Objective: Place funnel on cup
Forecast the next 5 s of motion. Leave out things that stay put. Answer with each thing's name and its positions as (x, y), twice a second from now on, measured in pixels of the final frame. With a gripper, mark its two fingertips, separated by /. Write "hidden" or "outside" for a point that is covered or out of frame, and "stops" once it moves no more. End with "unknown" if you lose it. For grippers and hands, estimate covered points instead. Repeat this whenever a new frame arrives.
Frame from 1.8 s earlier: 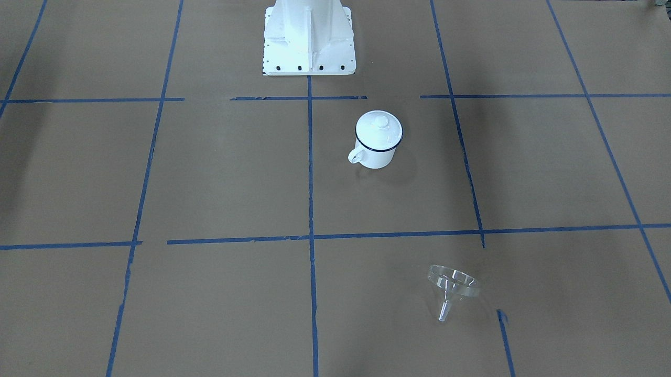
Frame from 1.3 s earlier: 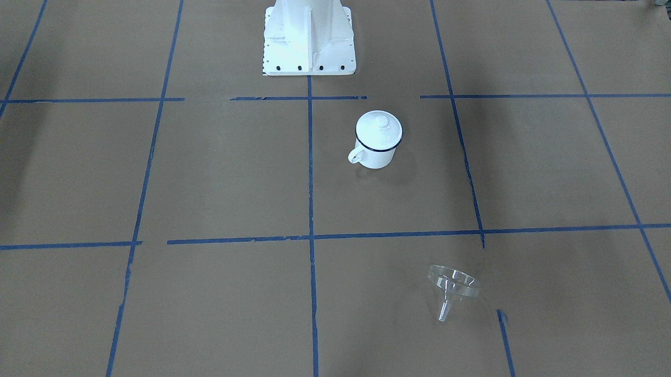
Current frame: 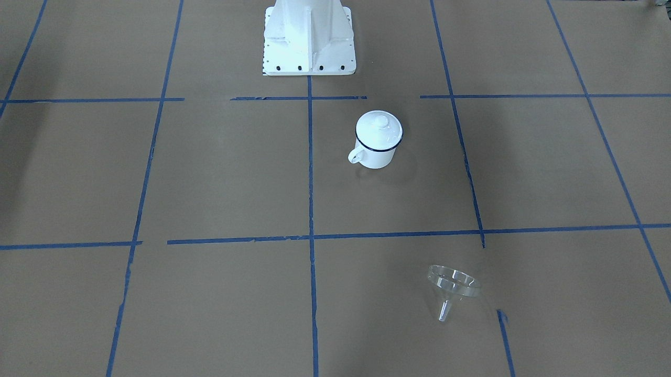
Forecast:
white round lid: (379, 129) (379, 129) (379, 129) (379, 129) (379, 129) (379, 129) (379, 129) (379, 129) (380, 125) (385, 115) (419, 122)
robot's left gripper: outside (594, 177)/(552, 157) (458, 155)/(421, 146) (394, 126)/(358, 125) (391, 121)/(355, 125) (395, 123)/(359, 127) (398, 124)/(363, 129) (394, 123)/(363, 126) (389, 121)/(376, 123) (401, 104)/(386, 105) (451, 90)/(436, 88)

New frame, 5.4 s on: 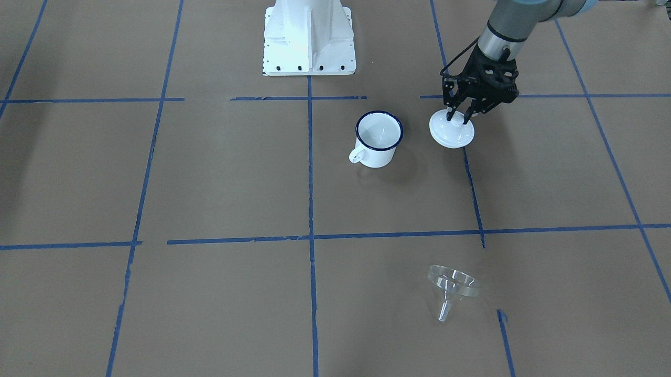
white round lid: (452, 129) (452, 138) (451, 146) (448, 147) stops
robot's left gripper: (463, 124)/(450, 121) (465, 140)/(452, 138) (462, 142)/(449, 139) (457, 143)/(444, 141) (458, 143)/(441, 140) (464, 150)/(428, 145) (455, 182)/(433, 189) (426, 236)/(418, 253) (449, 259)/(444, 279) (464, 275)/(459, 293) (456, 288)/(454, 295)

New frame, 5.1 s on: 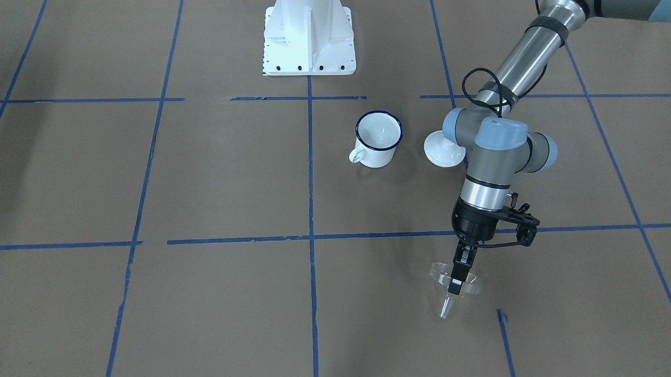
clear funnel: (454, 284) (449, 282) (437, 254) (419, 202) (400, 150) (391, 125) (386, 119) (382, 113) (381, 118) (381, 124) (381, 129)
robot's left gripper: (456, 291)/(455, 295) (458, 295)/(457, 297) (426, 264)/(425, 265) (399, 200)/(397, 201) (372, 151)/(369, 152) (366, 119)/(363, 121) (359, 122)/(356, 123) (361, 126)/(359, 127) (363, 132)/(360, 133) (367, 139)/(364, 140) (368, 139)/(360, 142)

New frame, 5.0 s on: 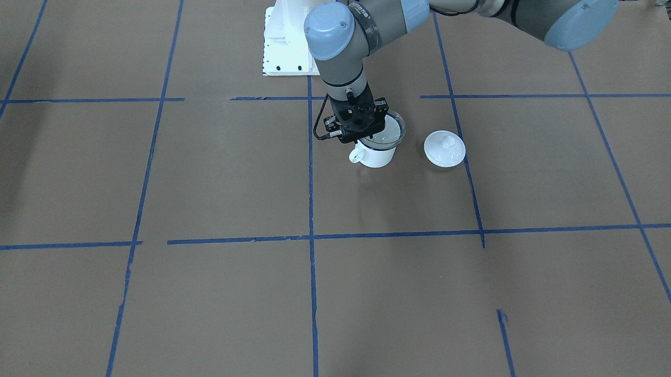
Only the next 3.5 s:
robot's left gripper: (368, 139)/(360, 142) (388, 126)/(352, 135) (458, 117)/(412, 115) (601, 133)/(548, 119) outside/(655, 129) outside/(664, 107) outside outside

